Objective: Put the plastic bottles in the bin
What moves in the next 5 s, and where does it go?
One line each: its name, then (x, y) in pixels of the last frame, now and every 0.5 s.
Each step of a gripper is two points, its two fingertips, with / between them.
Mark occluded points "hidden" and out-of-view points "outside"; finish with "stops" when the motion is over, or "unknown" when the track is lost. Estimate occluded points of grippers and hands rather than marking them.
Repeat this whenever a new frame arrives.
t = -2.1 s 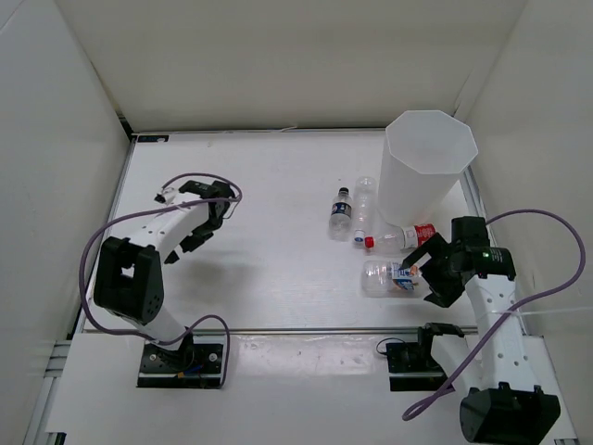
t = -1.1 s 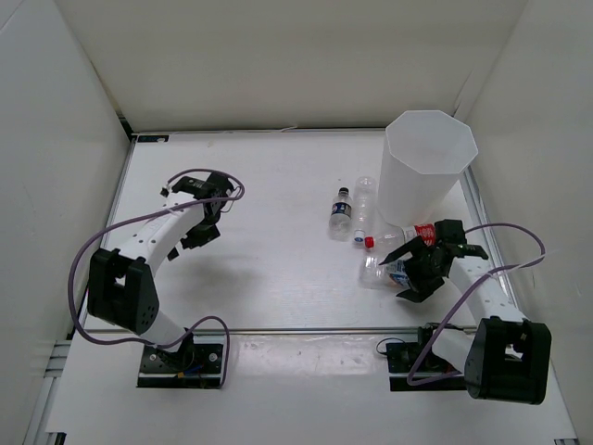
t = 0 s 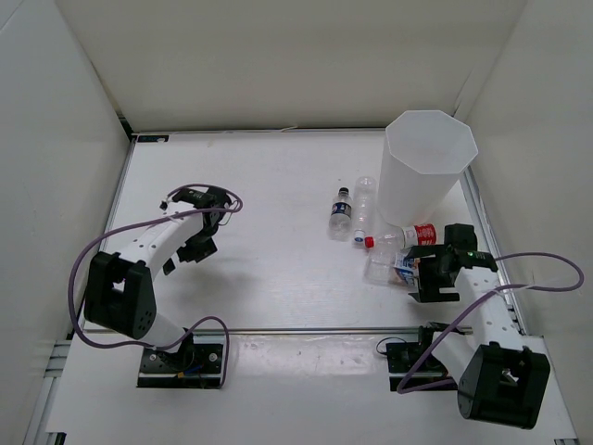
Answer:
clear bottle with blue and orange label: (395, 270) (395, 281) (405, 240) (440, 135) (410, 161) (417, 181) stops
clear bottle with red cap and red label: (401, 238) (401, 238) (401, 238) (401, 238) (401, 238) (401, 238) (401, 238) (401, 239) (401, 242) (410, 237) (465, 147)
robot's left gripper: (165, 272)/(194, 260) (164, 273)/(194, 262) (164, 274)/(194, 263) (190, 267)/(222, 258) (198, 265)/(230, 256) (201, 264)/(233, 256) (204, 266)/(236, 257) (202, 273)/(234, 265) (201, 276)/(233, 267) (199, 276)/(231, 267) (207, 257)/(239, 247)
robot's right gripper: (408, 261)/(411, 294) (405, 272)/(408, 294) (409, 224)/(412, 249) (463, 97)/(474, 121) (455, 85)/(480, 116) (427, 238)/(430, 273) (409, 240)/(416, 273) (403, 231)/(412, 261) (400, 229)/(408, 257) (395, 252)/(399, 266) (462, 137)/(469, 152)

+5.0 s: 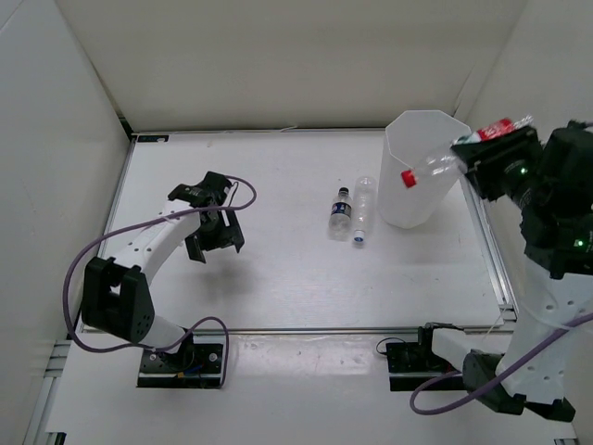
clear bottle with red cap and red label: (466, 149) (454, 122) (430, 172) stops
small bottle with black cap and dark label: (340, 213) (340, 213) (340, 213) (340, 214) (339, 216) (317, 175) (364, 70) (406, 110) hidden hidden hidden
unlabelled clear bottle with blue-white cap: (363, 210) (363, 210) (363, 210) (364, 210) (365, 210) (365, 210) (356, 210) (338, 210) (321, 210) (315, 210) (329, 210)
robot's left gripper: (205, 260)/(237, 250) (226, 224)/(257, 213) (289, 182)/(315, 170) (326, 198)/(350, 190) (332, 215)/(349, 208) (309, 188)/(320, 180) (358, 74)/(366, 68) (405, 112)/(416, 106) (303, 113)/(321, 100) (298, 176)/(317, 163) (301, 195)/(322, 183)
robot's right gripper: (454, 148)/(460, 163) (450, 98)/(479, 121) (427, 126)/(458, 149) (423, 134)/(454, 157) (429, 140)/(462, 163) (431, 142)/(464, 165) (456, 145)/(488, 174) (476, 174)/(504, 207) (455, 164)/(482, 195) (439, 158)/(467, 185) (440, 155)/(470, 180)

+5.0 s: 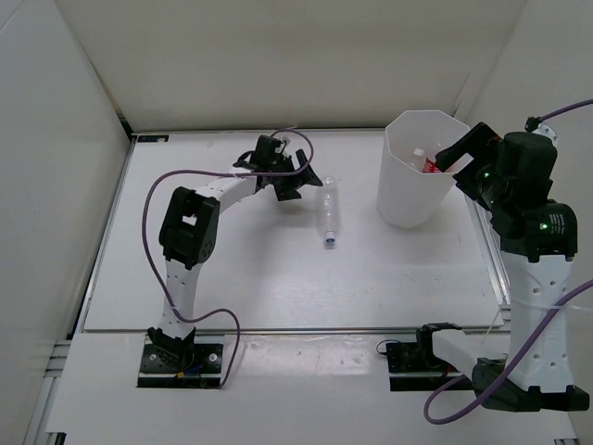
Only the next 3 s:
unlabelled clear bottle with blue-white cap: (329, 210) (342, 210) (336, 203) (348, 78) (390, 103) (419, 133) (427, 145)
robot's left gripper: (301, 196)/(322, 183) (328, 204)/(350, 197) (331, 203)/(343, 198) (340, 62)/(357, 63) (396, 87)/(414, 92) (355, 118)/(384, 126) (196, 160)/(235, 153)
robot's right gripper: (440, 155)/(470, 180) (442, 156)/(474, 180) (446, 163)/(478, 187) (454, 164)/(486, 191) (472, 164)/(506, 192) (468, 163)/(503, 190) (424, 164)/(460, 175)

